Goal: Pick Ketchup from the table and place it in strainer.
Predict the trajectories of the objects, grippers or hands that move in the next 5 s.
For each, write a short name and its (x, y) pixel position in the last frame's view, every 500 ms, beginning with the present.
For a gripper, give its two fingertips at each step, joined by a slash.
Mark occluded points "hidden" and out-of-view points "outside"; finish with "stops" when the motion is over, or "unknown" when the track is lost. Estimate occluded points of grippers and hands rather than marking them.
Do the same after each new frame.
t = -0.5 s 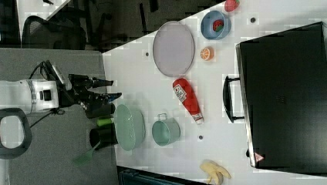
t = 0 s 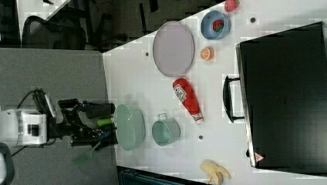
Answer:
red ketchup bottle: (188, 99) (188, 99) (188, 99) (188, 99) (187, 99) (187, 99) (187, 99) (185, 96) (155, 97) (124, 105) (110, 117)
black two-finger gripper: (96, 106)/(110, 133) (123, 102)/(126, 120) (149, 98)/(142, 107) (174, 95)/(157, 96) (183, 93)/(167, 98) (197, 103)/(181, 107) (197, 101)/(181, 105) (194, 99)/(178, 102) (166, 100)/(149, 103) (135, 108)/(117, 111) (119, 120)/(103, 123)

